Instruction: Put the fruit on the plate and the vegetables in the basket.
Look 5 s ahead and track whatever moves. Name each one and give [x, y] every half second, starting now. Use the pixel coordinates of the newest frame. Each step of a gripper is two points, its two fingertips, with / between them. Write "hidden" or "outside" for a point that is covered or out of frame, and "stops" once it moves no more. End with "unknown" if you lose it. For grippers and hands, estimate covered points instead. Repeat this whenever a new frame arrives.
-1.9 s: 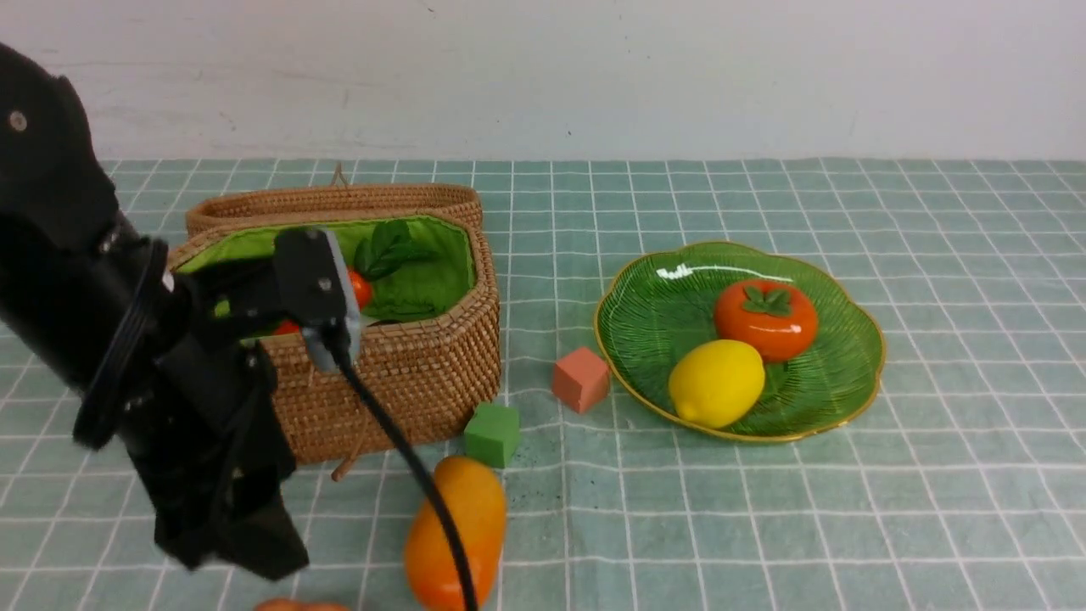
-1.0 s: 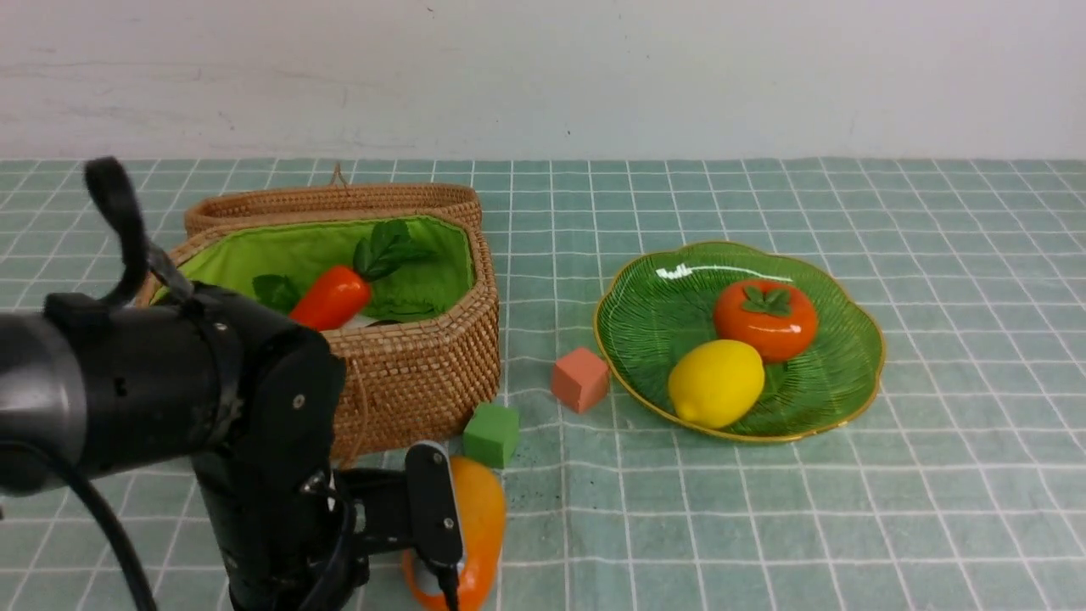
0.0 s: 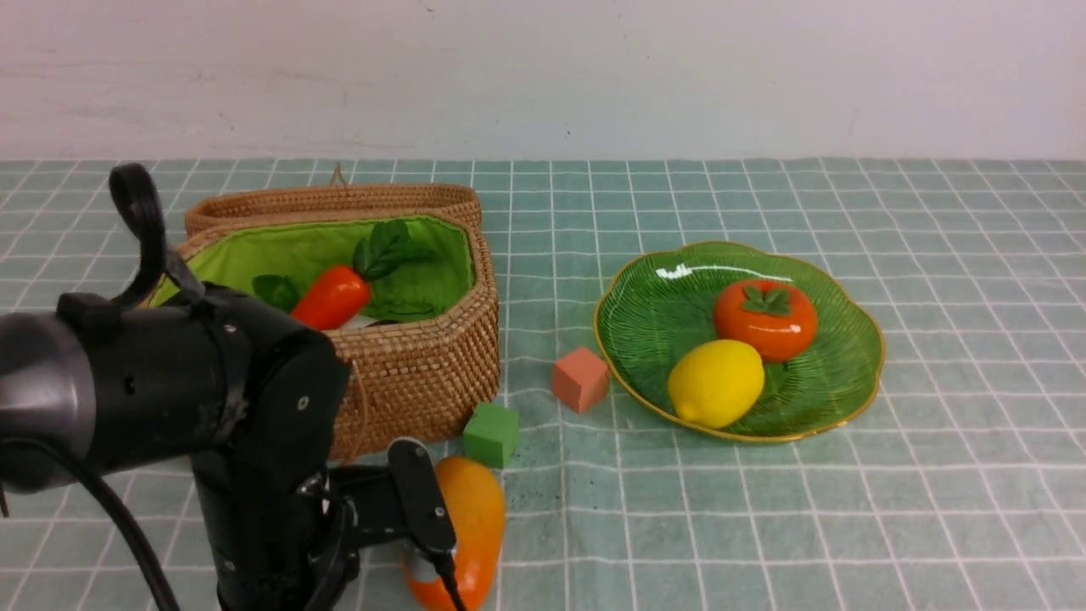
brown potato: hidden [280, 580] [302, 423] [323, 266] [288, 261] [228, 305] hidden hidden hidden hidden [215, 314]
orange mango: [455, 533] [455, 533] [455, 533] [455, 533] [455, 533] [455, 533] [458, 521] [463, 507] [537, 403] [657, 241] [666, 239]
robot's left gripper: outside [279, 552]/outside [247, 125]/[301, 206] [317, 203]/[359, 268] [243, 158]/[301, 233] [321, 245]/[398, 272] [387, 476]/[479, 506] [408, 552]/[477, 580] [454, 476]/[524, 510] [629, 268]/[693, 290] [615, 288]/[676, 295]

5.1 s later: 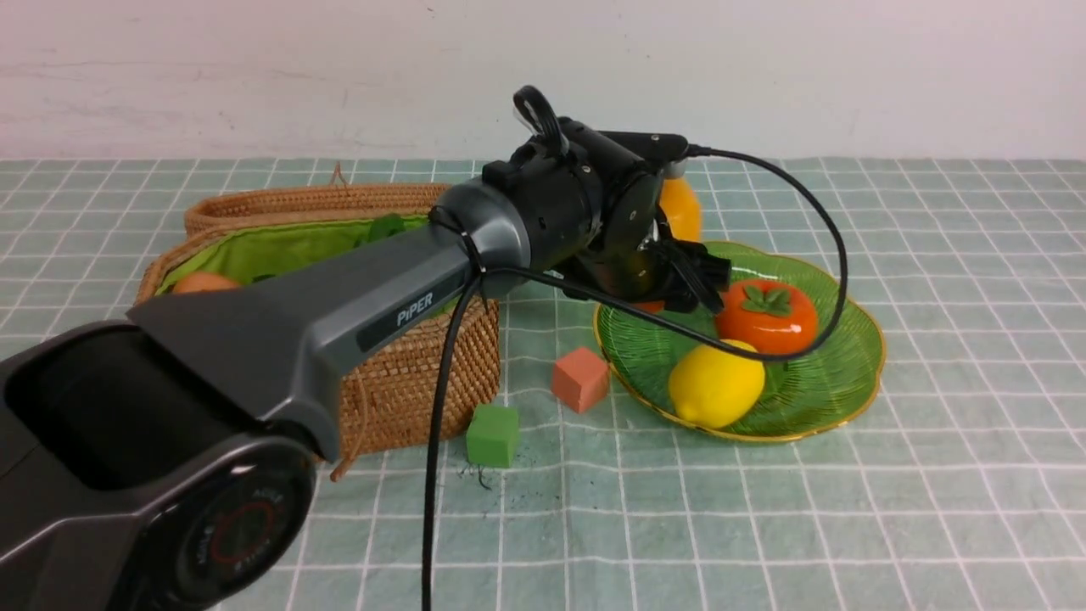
orange mango: [662, 246] [650, 314] stops
robot's left gripper: [618, 291]/[680, 298] [603, 292]/[672, 308] outside outside outside outside outside outside outside stops

